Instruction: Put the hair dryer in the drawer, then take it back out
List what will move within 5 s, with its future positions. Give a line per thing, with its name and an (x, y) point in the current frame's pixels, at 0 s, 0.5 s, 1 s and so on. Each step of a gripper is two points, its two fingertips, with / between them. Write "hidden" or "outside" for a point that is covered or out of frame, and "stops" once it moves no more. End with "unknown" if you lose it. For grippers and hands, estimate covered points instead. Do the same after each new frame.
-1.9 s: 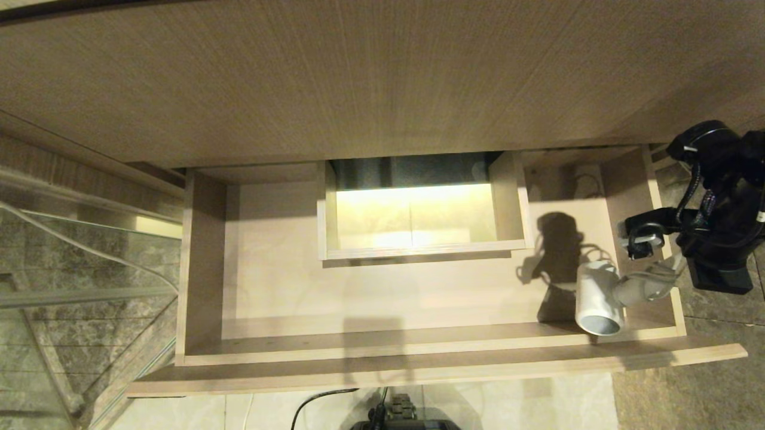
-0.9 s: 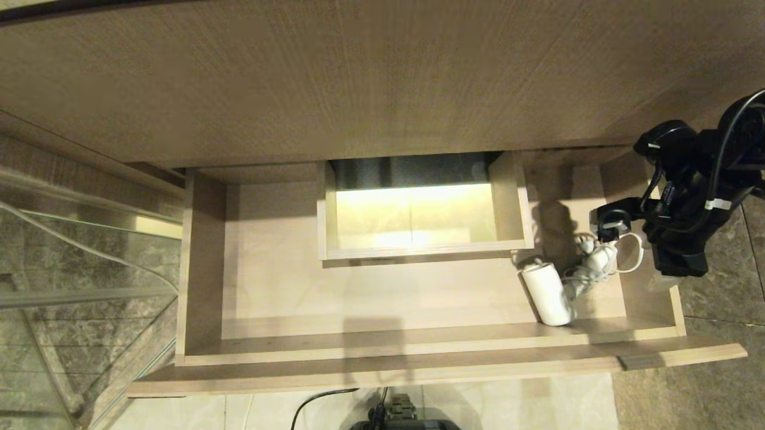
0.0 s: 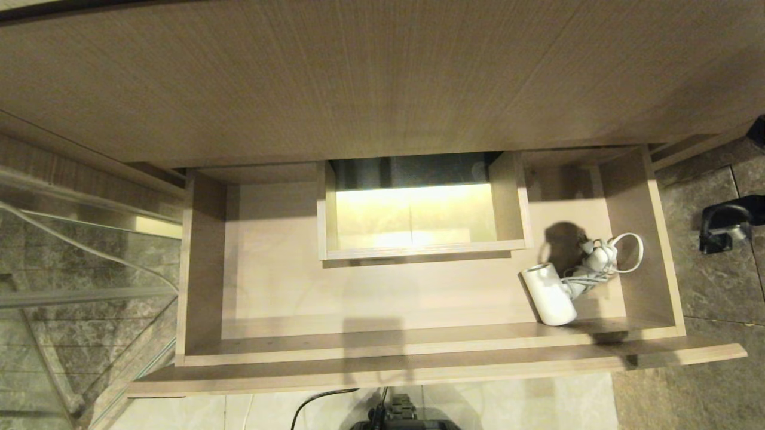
robot's right gripper: outside outside (763, 328)/outside (743, 320)/(743, 318) (715, 333)/(716, 332) (691, 331)/(693, 330) (661, 303)/(662, 302) (647, 259)/(647, 258) (627, 256)/(627, 255) (622, 250)/(622, 249) (620, 273)/(613, 257)

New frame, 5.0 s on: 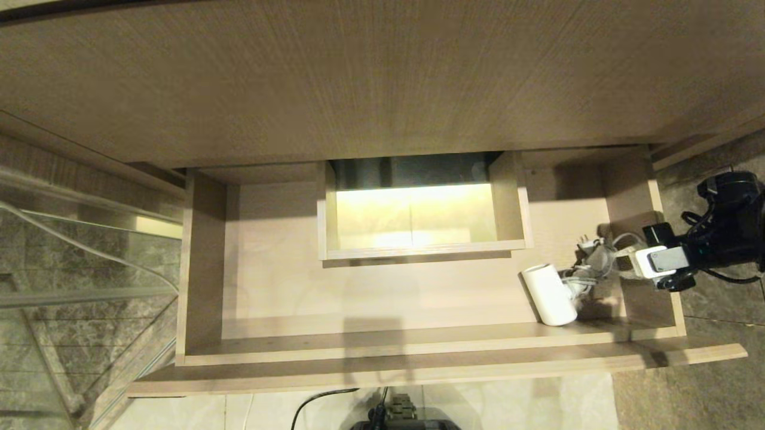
robot's right gripper: (620, 273)/(613, 257) (615, 286)/(598, 250) (609, 282)/(590, 240) (615, 285)/(590, 243) (619, 291)/(589, 250) (613, 295)/(580, 256) (597, 294)/(565, 256) (591, 293)/(561, 257) (591, 295)/(561, 259) (589, 291)/(564, 260) (581, 285)/(567, 268)

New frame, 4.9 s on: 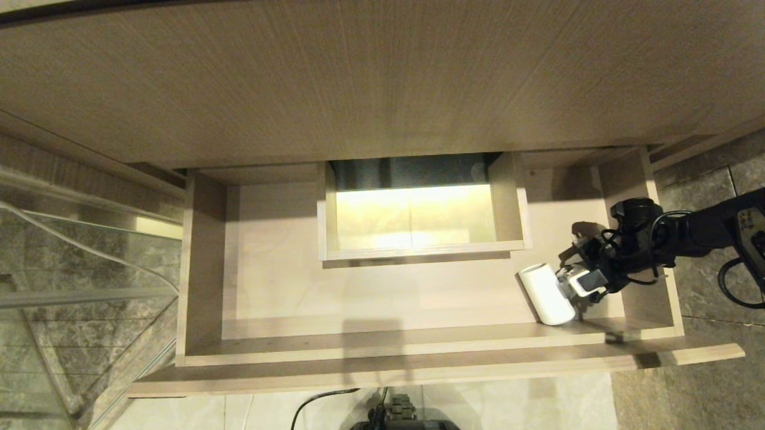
white hair dryer: (564, 284) (567, 279) (570, 274) (575, 268) (584, 263) (593, 260) (604, 252) (624, 245) (659, 219) (700, 191) (715, 190)
robot's right gripper: (581, 286)/(567, 267) (583, 280)/(569, 262) (590, 273)/(576, 255) (602, 268)/(588, 250) (616, 265)/(601, 247) (630, 263)/(614, 243) (642, 254)/(625, 233) (663, 249)/(646, 225) (710, 228)/(693, 202) (758, 194)/(750, 162) outside

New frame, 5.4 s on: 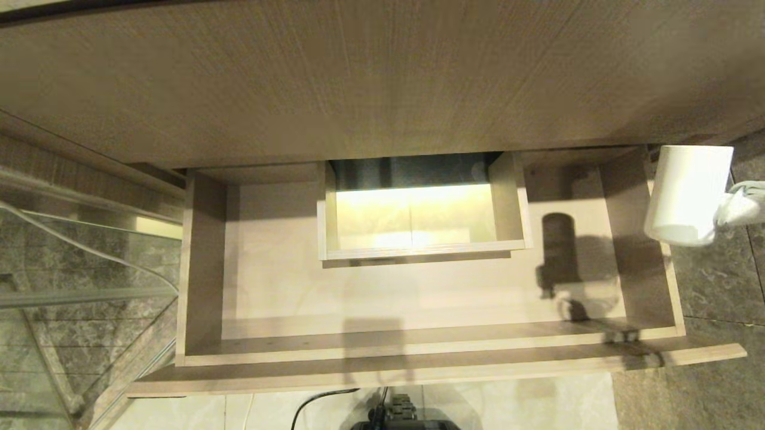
white hair dryer: (714, 201) (730, 191) (747, 181) (760, 173) hidden hidden hidden hidden hidden hidden hidden

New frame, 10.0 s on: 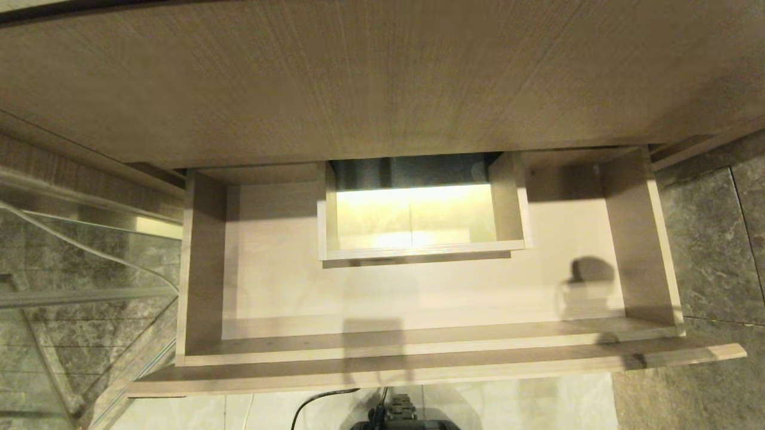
robot's right gripper: outside outside outside outside (727, 371)/(728, 370) (733, 382)/(734, 381) (741, 391)/(742, 390) (734, 388)/(736, 387) (729, 378)/(730, 377) (725, 371)/(726, 370) (721, 358)/(722, 357)

